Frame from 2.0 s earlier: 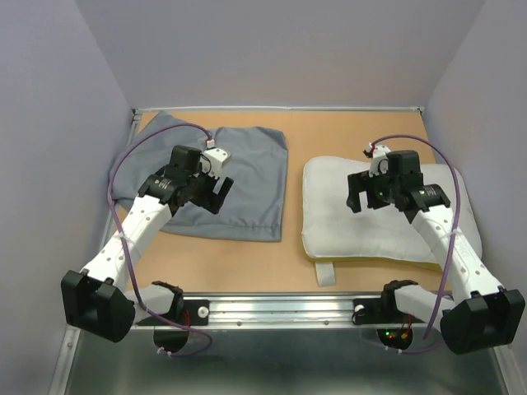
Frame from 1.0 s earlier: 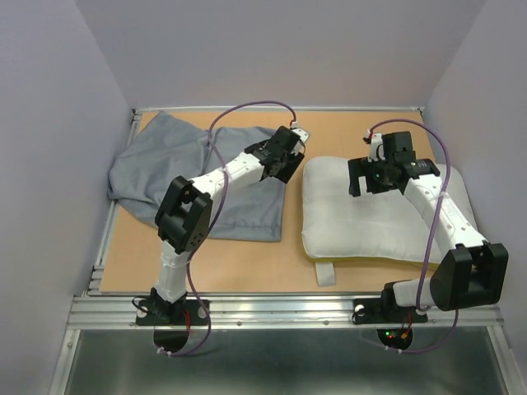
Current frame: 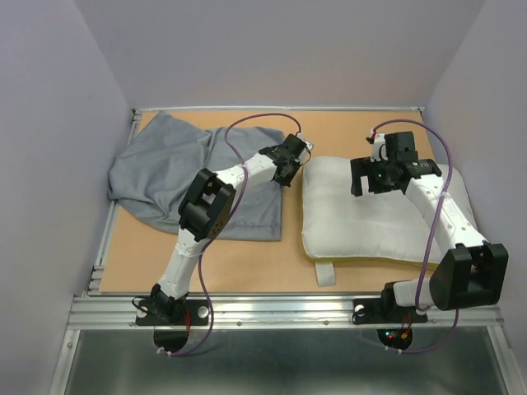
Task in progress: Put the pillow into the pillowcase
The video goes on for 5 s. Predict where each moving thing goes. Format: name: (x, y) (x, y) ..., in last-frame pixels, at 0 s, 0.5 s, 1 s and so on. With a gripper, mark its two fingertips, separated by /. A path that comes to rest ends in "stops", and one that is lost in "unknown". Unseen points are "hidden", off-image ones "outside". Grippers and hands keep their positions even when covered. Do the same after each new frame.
white pillow with yellow band: (389, 211) (389, 211) (389, 211) (382, 208) (371, 190) (360, 205) (361, 210) (353, 193) (347, 171) (342, 166) (340, 167)
grey pillowcase: (203, 179) (202, 177) (201, 178) (201, 179) (200, 179) (199, 179) (199, 179) (198, 179) (194, 175) (193, 172) (192, 170)
robot's left gripper: (283, 181)/(283, 181) (282, 167)/(282, 167) (281, 168)/(281, 168) (277, 174)/(277, 174) (276, 167)/(276, 167) (272, 165)/(272, 165) (271, 167)/(271, 167) (275, 181)/(275, 181) (273, 192)/(273, 192) (270, 185)/(270, 185) (241, 177)/(248, 192)
robot's right gripper: (353, 191)/(379, 187) (354, 195)/(376, 182) (340, 210)/(346, 187) (335, 199)/(335, 199) (327, 170)/(327, 170) (319, 192)/(319, 192) (318, 214)/(318, 214) (312, 199)/(312, 199) (298, 169)/(298, 169) (289, 162)/(289, 162) (287, 162)/(287, 162)

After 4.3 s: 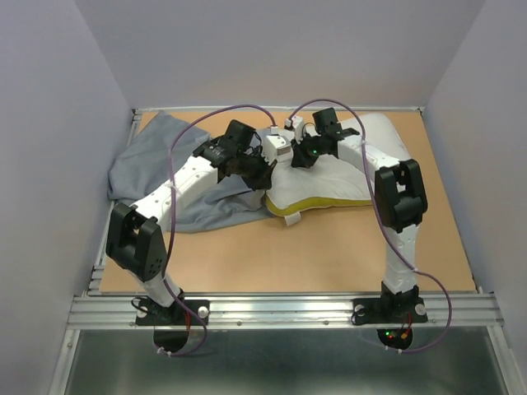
white pillow with yellow band: (343, 165) (341, 167) (338, 168) (336, 169) (336, 169) (336, 168) (329, 168) (333, 165) (335, 164) (335, 166) (334, 176)
robot's left gripper: (272, 188)/(272, 188) (246, 181)/(250, 188) (247, 197)/(250, 212) (254, 206)/(254, 218) (255, 187)/(256, 200) (257, 192)/(257, 192) (250, 188)/(250, 188) (248, 202)/(248, 202) (258, 213)/(258, 213) (279, 221)/(279, 221) (281, 165)/(289, 184)
robot's right gripper: (293, 165)/(293, 165) (287, 160)/(287, 160) (287, 164)/(287, 164) (291, 162)/(291, 162) (291, 162)/(291, 162) (292, 162)/(292, 162) (284, 164)/(284, 164) (292, 158)/(292, 158) (295, 154)/(295, 154) (291, 158)/(291, 158) (290, 172)/(290, 172)

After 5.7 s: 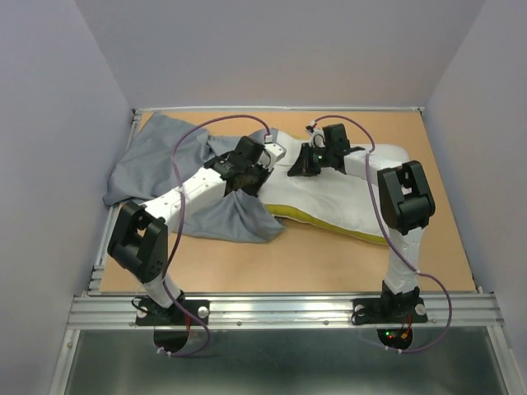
white pillow with yellow band: (333, 184) (333, 187) (343, 212) (343, 213) (343, 213) (341, 214) (344, 207) (345, 194) (344, 195) (341, 193) (328, 183)
grey pillowcase: (193, 181) (203, 184) (211, 202) (211, 203) (212, 203) (214, 203) (218, 193) (222, 175) (221, 174) (218, 171) (207, 160)
robot's left gripper: (260, 189)/(260, 189) (305, 182)/(305, 182) (271, 166)/(283, 174) (277, 153)/(288, 159) (283, 162)/(284, 163) (307, 161)/(307, 161) (321, 149)/(326, 151) (252, 123)/(272, 133) (232, 187)/(252, 200) (227, 183)/(246, 202) (239, 205)/(251, 224)
robot's right gripper: (289, 176)/(289, 176) (289, 182)/(289, 182) (293, 203)/(301, 202) (305, 172)/(321, 164) (313, 176)/(316, 174) (302, 175)/(303, 175) (310, 168)/(311, 168) (321, 150)/(333, 150) (324, 190)/(340, 170) (318, 238)/(323, 222) (287, 187)/(287, 187)

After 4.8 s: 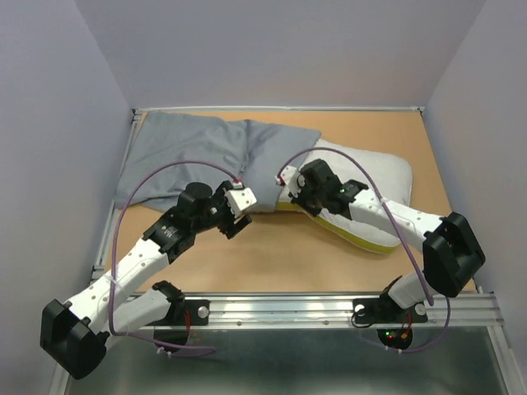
white pillow with yellow band: (332, 186) (321, 178) (319, 176) (319, 176) (316, 175) (316, 184) (316, 190) (315, 189) (310, 187) stops
grey pillowcase: (212, 161) (201, 158) (196, 155) (196, 153) (199, 154) (209, 159) stops
robot's left gripper: (236, 199)/(248, 220) (240, 191)/(254, 204) (256, 157)/(267, 162) (259, 158)/(259, 158) (289, 170)/(289, 170) (290, 206)/(290, 206) (285, 185)/(291, 195) (300, 167)/(308, 175) (311, 165)/(311, 165) (314, 161)/(323, 171) (281, 135)/(291, 144)
robot's right gripper: (302, 206)/(302, 206) (285, 182)/(285, 182) (283, 172)/(283, 172) (284, 165)/(284, 165) (279, 162)/(279, 162) (281, 171)/(281, 171) (298, 191)/(313, 187) (370, 188)/(393, 191) (367, 192)/(370, 193) stops

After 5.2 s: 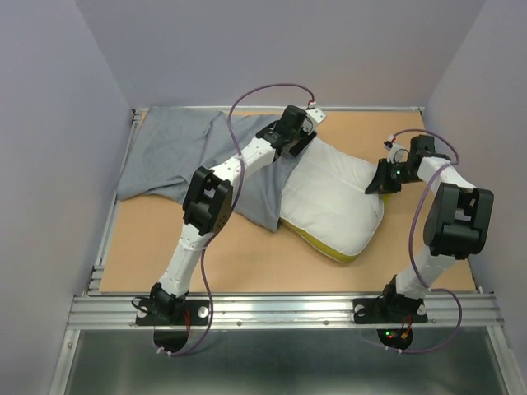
white pillow with yellow band: (307, 186) (307, 186) (307, 186) (304, 189) (299, 196) (298, 196) (290, 186) (291, 186) (292, 185) stops
grey pillowcase: (212, 160) (212, 160) (212, 160) (219, 163) (235, 167) (253, 169) (240, 165) stops
robot's left gripper: (288, 137)/(299, 147) (310, 140)/(320, 153) (296, 147)/(302, 154) (327, 169)/(327, 169) (355, 187)/(355, 187) (367, 192)/(367, 192) (317, 168)/(326, 181) (216, 167)/(238, 181) (197, 178)/(221, 187) (196, 172)/(220, 183) (198, 171)/(221, 182)
robot's right gripper: (366, 193)/(367, 193) (366, 193)/(367, 193) (366, 193)/(367, 193) (362, 193)/(363, 194) (355, 202)/(356, 202) (349, 190)/(349, 191) (349, 181)/(360, 185) (316, 197)/(333, 178) (284, 256)/(290, 234) (279, 208)/(285, 197) (296, 242)/(308, 218)

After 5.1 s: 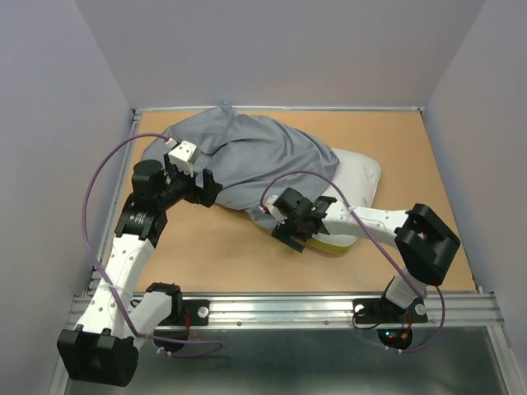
white pillow with yellow band: (295, 183) (285, 171) (284, 137) (285, 143) (295, 147) (299, 157) (291, 159) (301, 153) (308, 160) stops
grey pillowcase: (242, 164) (227, 152) (238, 113) (244, 114) (245, 126) (251, 137) (262, 134) (274, 133) (290, 134) (296, 136) (296, 136)
robot's left gripper: (198, 174)/(222, 185) (201, 176)/(223, 188) (206, 157)/(227, 172) (250, 135)/(267, 150) (290, 144)/(290, 144) (316, 130)/(316, 130) (347, 137)/(347, 137) (352, 127)/(352, 127) (351, 137)/(354, 139) (285, 109)/(305, 119) (267, 165)/(269, 166)
robot's right gripper: (297, 242)/(309, 220) (284, 194)/(284, 194) (299, 124)/(299, 124) (296, 127)/(296, 127) (296, 130)/(296, 130) (295, 138)/(295, 138) (300, 140)/(300, 140) (311, 151)/(311, 151) (359, 161)/(374, 167) (369, 189)/(387, 189) (362, 209)/(369, 210)

